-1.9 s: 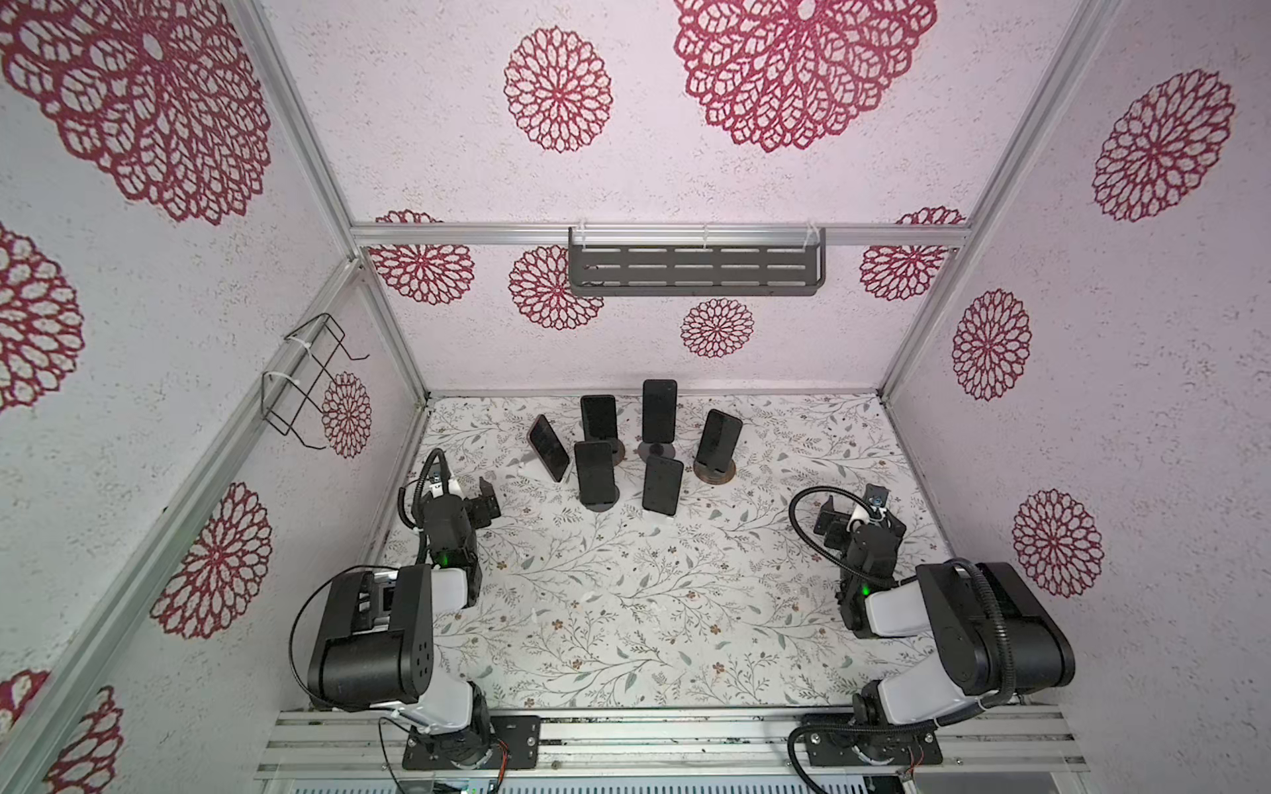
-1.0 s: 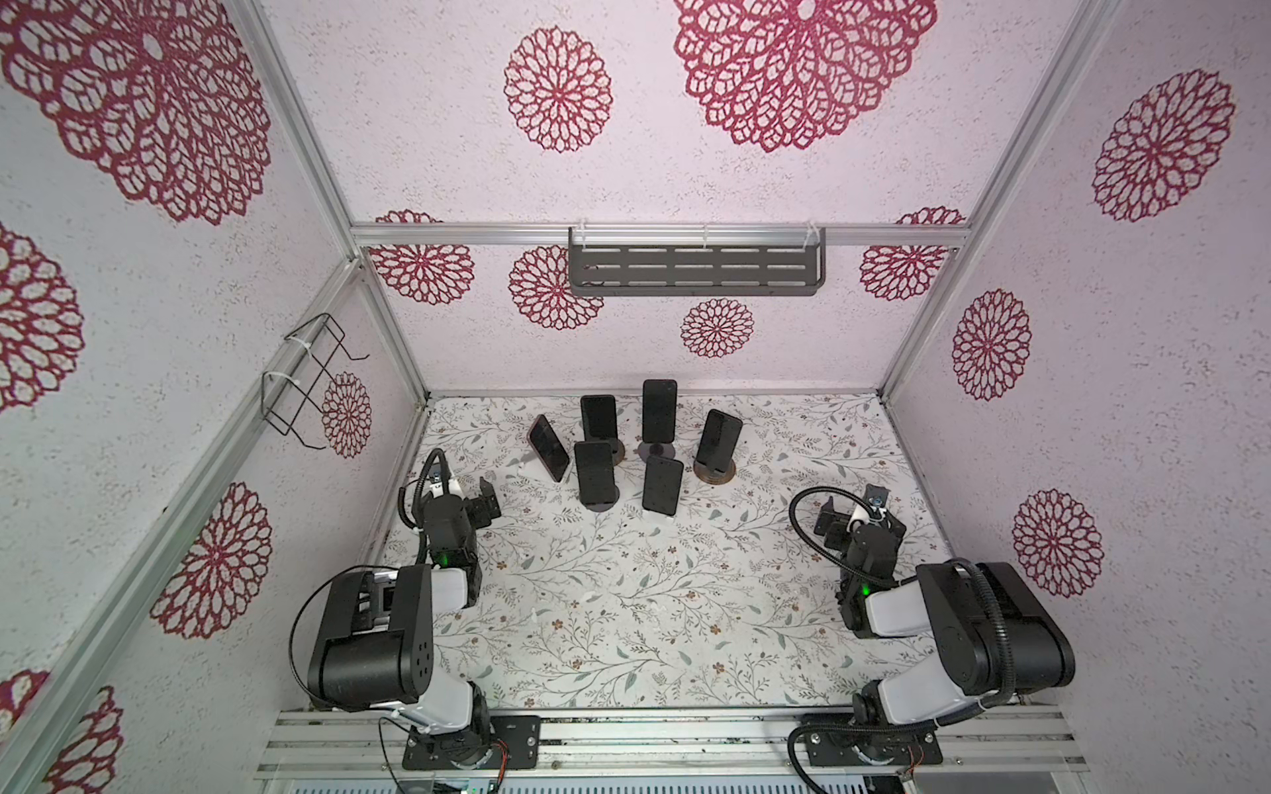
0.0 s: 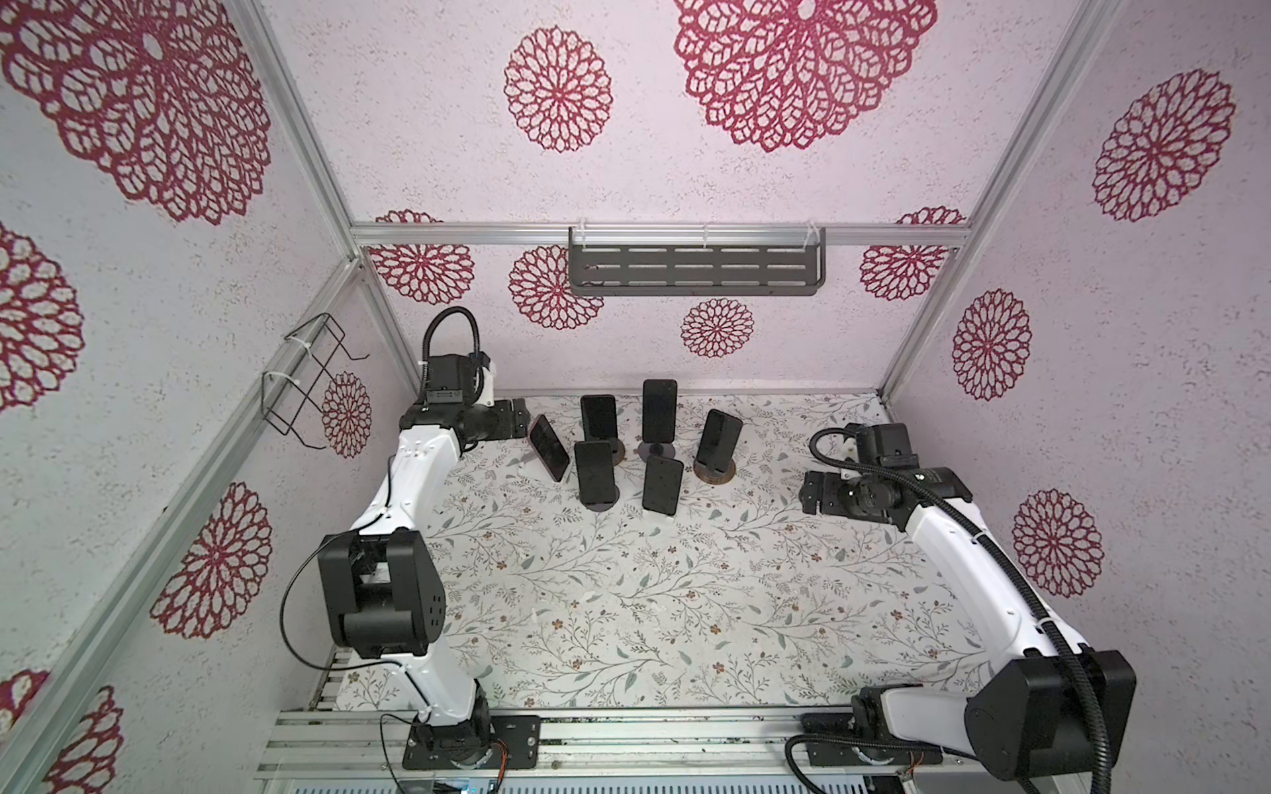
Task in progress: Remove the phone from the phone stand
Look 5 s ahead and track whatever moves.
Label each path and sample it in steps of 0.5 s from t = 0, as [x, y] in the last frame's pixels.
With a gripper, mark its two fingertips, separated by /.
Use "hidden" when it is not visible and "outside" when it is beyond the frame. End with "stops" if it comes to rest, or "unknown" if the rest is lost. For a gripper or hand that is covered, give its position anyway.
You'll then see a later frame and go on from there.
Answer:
black phone: [548, 447] [548, 447] [548, 447] [548, 445] [531, 419] [564, 488] [588, 509] [600, 510] [603, 510] [605, 509] [691, 531]
robot's left gripper: [485, 421]/[528, 417] [516, 427]/[543, 426] [534, 433]/[543, 433] [537, 432]/[541, 432] [517, 400]/[521, 400] [550, 475]/[554, 474] [578, 485]/[582, 485] [586, 483]/[589, 483] [588, 482]/[591, 482] [587, 478]/[596, 476] [560, 474]/[587, 467]
robot's right gripper: [802, 496]/[853, 503] [797, 518]/[847, 525] [799, 521]/[850, 527] [798, 522]/[849, 527] [777, 499]/[827, 497] [662, 509]/[698, 479] [594, 535]/[626, 493] [595, 525]/[625, 489] [590, 522]/[617, 493] [591, 517]/[615, 493] [651, 529]/[682, 513]

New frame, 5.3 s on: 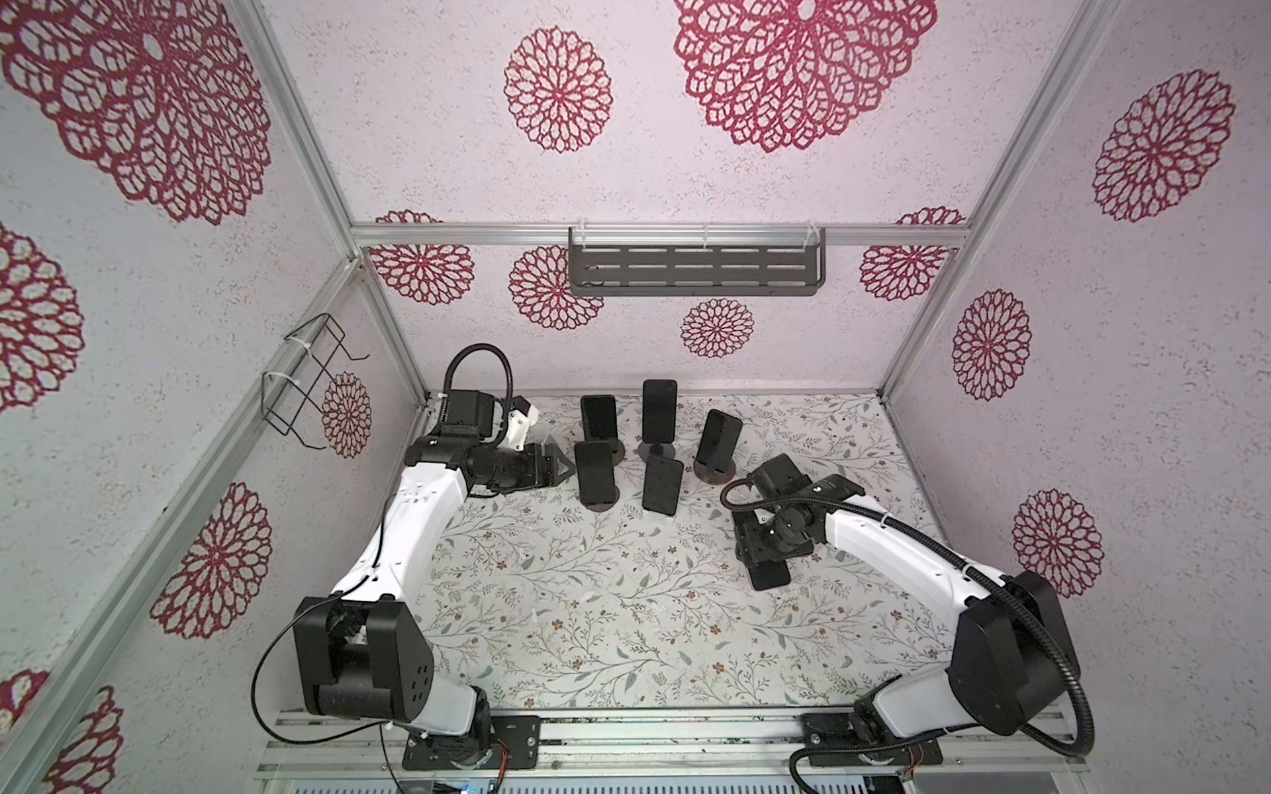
black phone: [763, 550] [775, 569] [778, 576] stops
robot's left gripper: [542, 475]/[574, 469] [530, 471]/[566, 465] [528, 470]/[565, 463] [528, 470]/[565, 463] [538, 472]/[574, 465] [552, 470]/[599, 470] [569, 447]/[616, 447] [570, 452]/[618, 450] [576, 454]/[612, 452] stops
robot's right gripper: [738, 556]/[774, 549] [761, 585]/[797, 582] [759, 586]/[795, 583] [758, 586]/[797, 583] [752, 567]/[800, 565] [753, 512]/[802, 514] [757, 519]/[807, 524] [758, 520]/[807, 524] [760, 519]/[810, 524] [754, 516]/[802, 516] [668, 536]/[691, 519]

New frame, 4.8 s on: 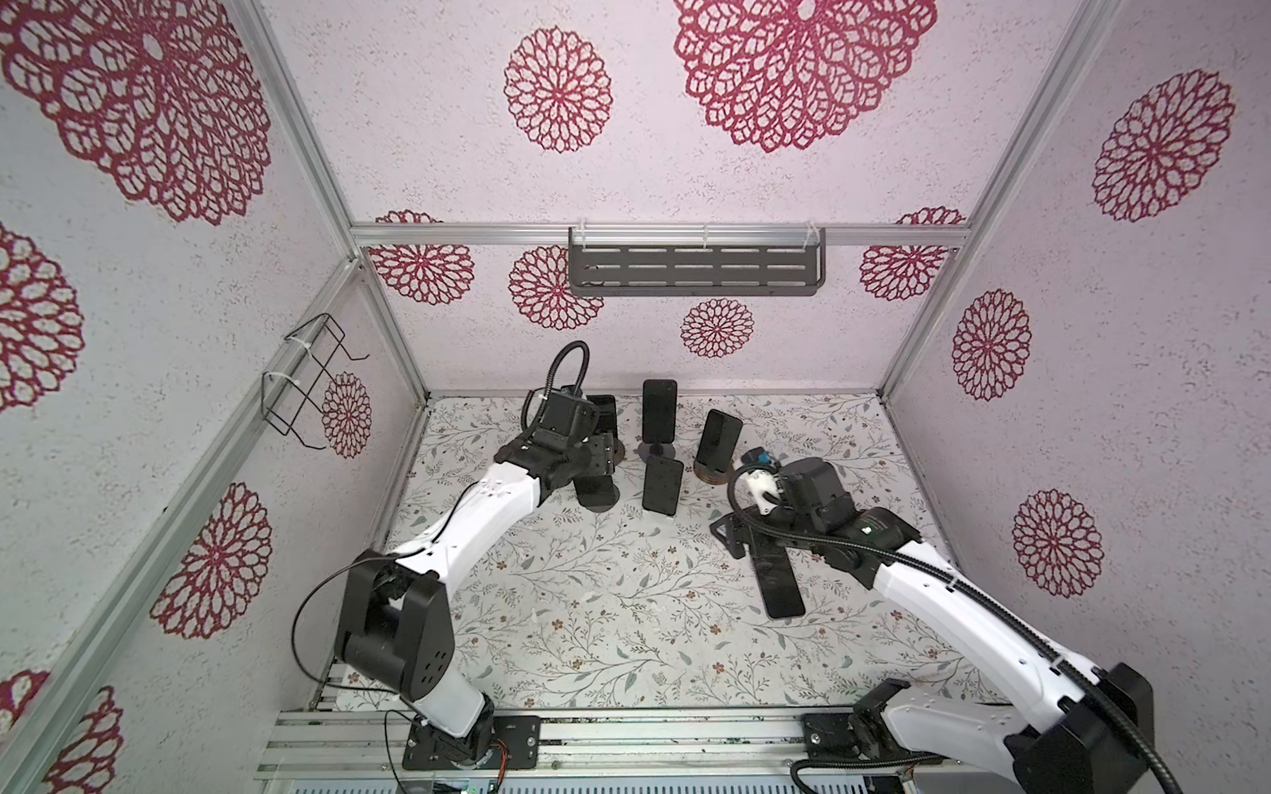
black phone: [592, 463] [610, 512] [620, 510] [623, 507] [641, 503] [674, 498] [666, 495] [667, 497] [670, 503] [696, 524] [724, 553]
robot's left gripper: [572, 452]/[609, 450] [598, 490]/[627, 484] [607, 490]/[635, 483] [612, 484]/[638, 476] [606, 481]/[631, 470] [647, 497]/[658, 495] [662, 495]/[665, 495] [666, 498]/[666, 498] [665, 501]/[666, 501] [696, 523]/[699, 522] [722, 554]/[726, 553]
robot's right gripper: [711, 530]/[748, 514] [638, 518]/[655, 506] [624, 512]/[636, 506] [623, 502]/[626, 500] [650, 501]/[653, 500] [679, 499]/[681, 498] [671, 493]/[673, 493] [667, 493]/[672, 494] [673, 491]/[684, 492] [755, 512]/[779, 513] [816, 558]/[820, 558]

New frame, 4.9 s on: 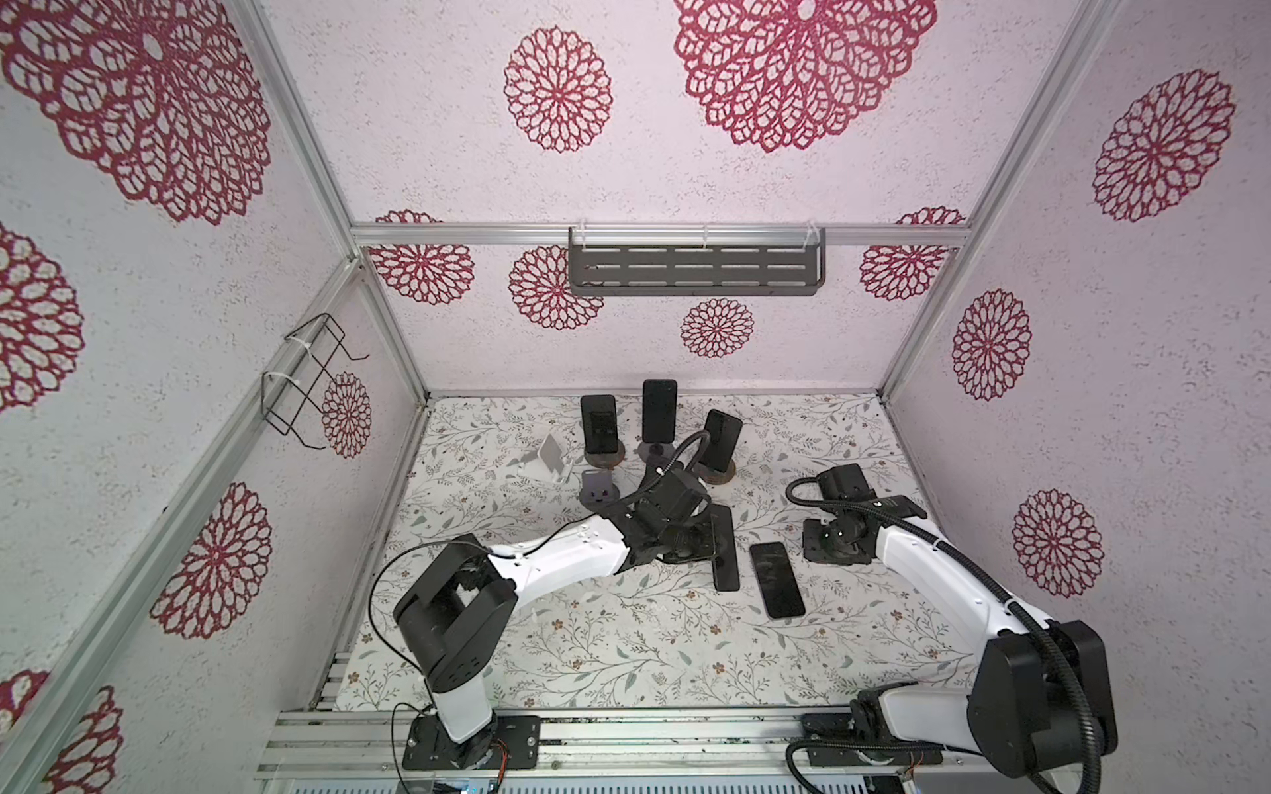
black phone: [723, 548] [727, 572] [738, 578] stops
robot's left gripper: [722, 546]/[725, 546] [724, 569]/[727, 567] [735, 575]/[738, 574] [739, 576]/[742, 574] [738, 583]/[751, 576] [728, 586]/[760, 574] [722, 588]/[764, 576] [714, 586]/[759, 574] [709, 569]/[755, 559] [648, 527]/[692, 525] [602, 527]/[644, 537]
robot's right gripper: [814, 551]/[823, 551] [815, 564]/[816, 565] [805, 567]/[806, 568] [800, 570]/[802, 570] [798, 569]/[800, 569] [797, 567]/[799, 568] [797, 567]/[799, 567] [803, 562]/[807, 563] [802, 521]/[811, 522] [724, 503]/[744, 497] [687, 495]/[702, 486]

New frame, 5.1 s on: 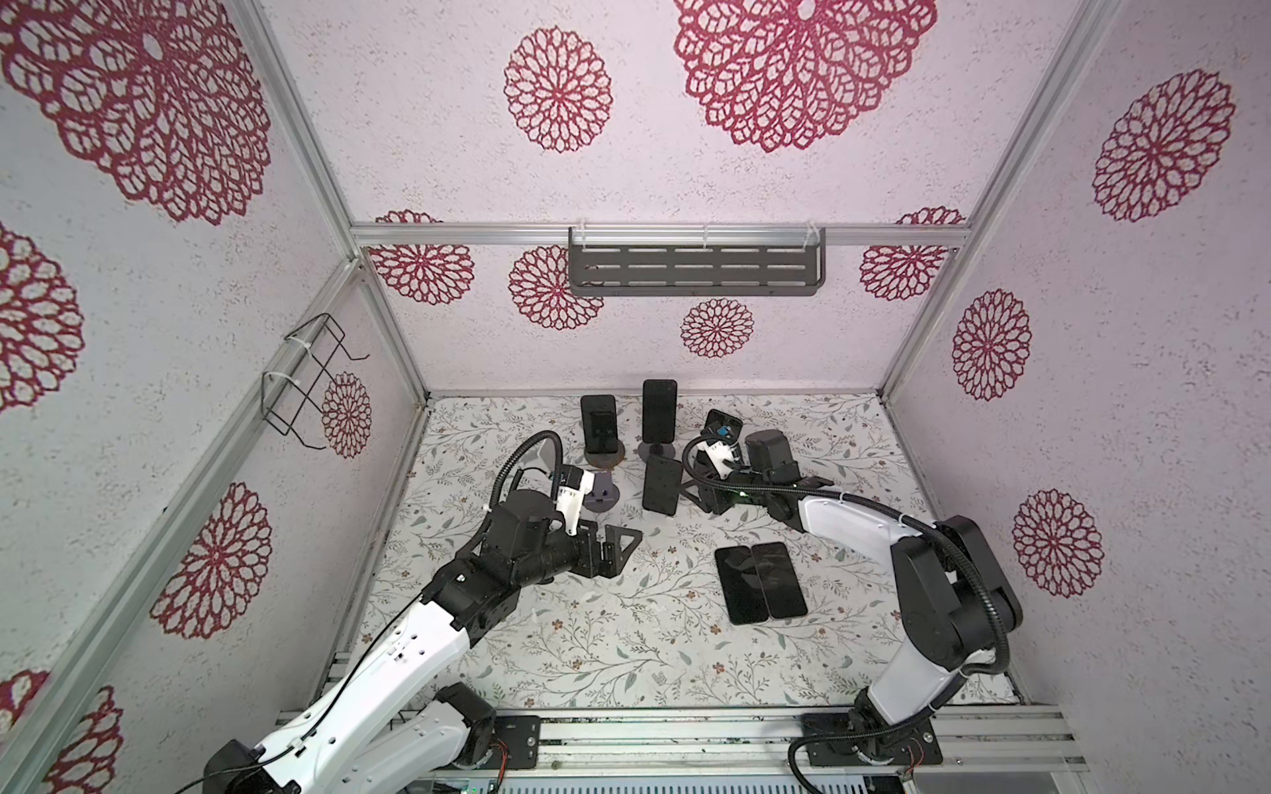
black phone: [661, 484] [660, 486] [658, 488] [671, 500] [689, 528] [695, 543] [693, 543] [691, 541] stops
robot's left gripper: [599, 527]/[640, 536] [601, 532]/[644, 539] [602, 530]/[645, 537] [611, 518]/[644, 532] [641, 512]/[664, 538] [659, 521]/[670, 544] [678, 543]/[681, 558] [681, 550]/[681, 553] [680, 552]/[681, 555] [678, 543]/[680, 546] [682, 540]/[684, 542]
robot's right gripper: [680, 489]/[694, 479] [666, 476]/[678, 467] [666, 472]/[669, 470] [679, 478]/[682, 475] [698, 510]/[700, 506] [705, 532]/[705, 527] [701, 527]/[700, 521] [701, 523]/[700, 518] [705, 520]/[701, 493] [721, 496]/[737, 476] [784, 521]/[802, 521]

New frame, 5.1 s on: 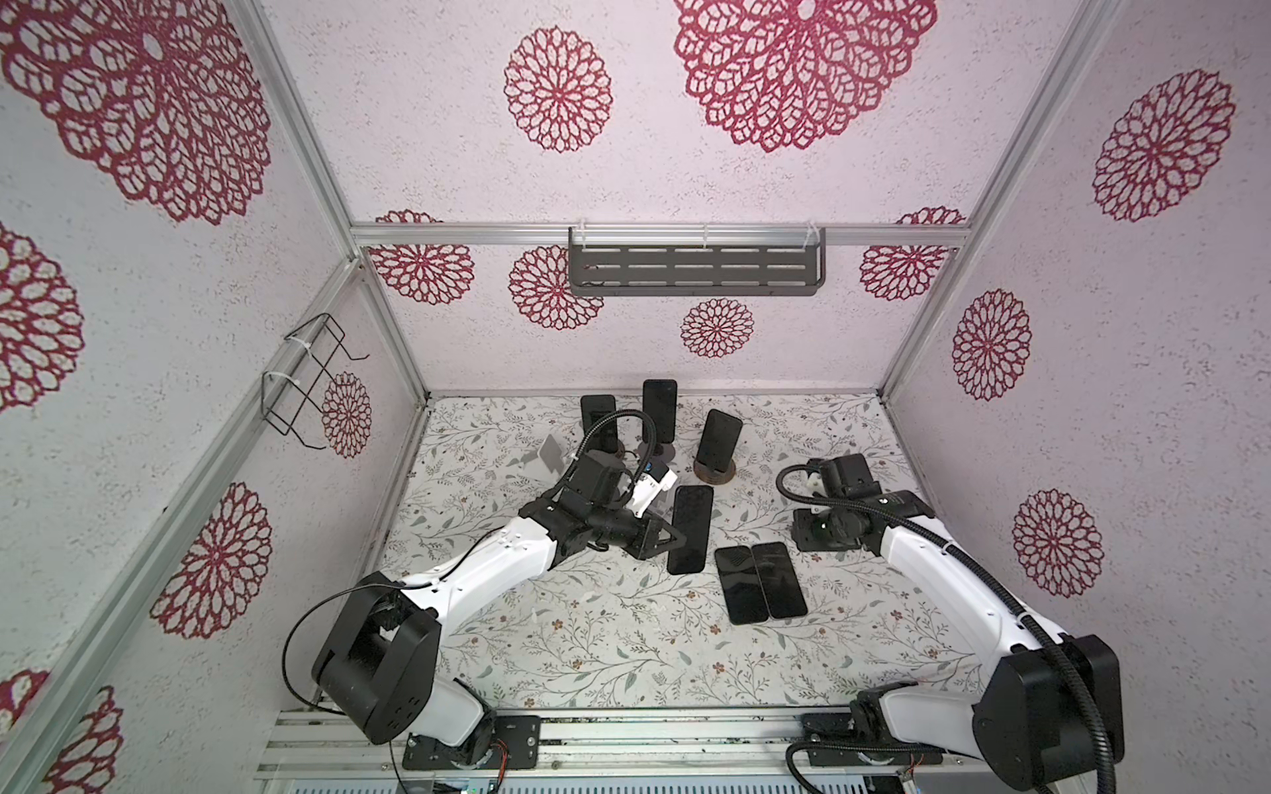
black phone: [689, 530] [699, 540] [700, 559] [702, 569] [704, 578] [707, 588] stops
robot's left gripper: [682, 540]/[684, 542] [692, 546]/[695, 546] [696, 569]/[700, 568] [698, 584]/[702, 582] [701, 593]/[705, 592] [701, 598]/[711, 594] [690, 605]/[714, 594] [686, 601]/[721, 591] [677, 595]/[717, 589] [657, 547]/[699, 558] [616, 533]/[659, 547]
robot's right gripper: [792, 536]/[809, 536] [810, 571]/[812, 571] [805, 575]/[806, 575] [803, 574]/[805, 575] [803, 573]/[804, 573] [803, 573]/[805, 573] [803, 573]/[805, 573] [801, 572]/[808, 574] [787, 511]/[826, 514] [767, 463]/[802, 455] [747, 436]/[773, 425]

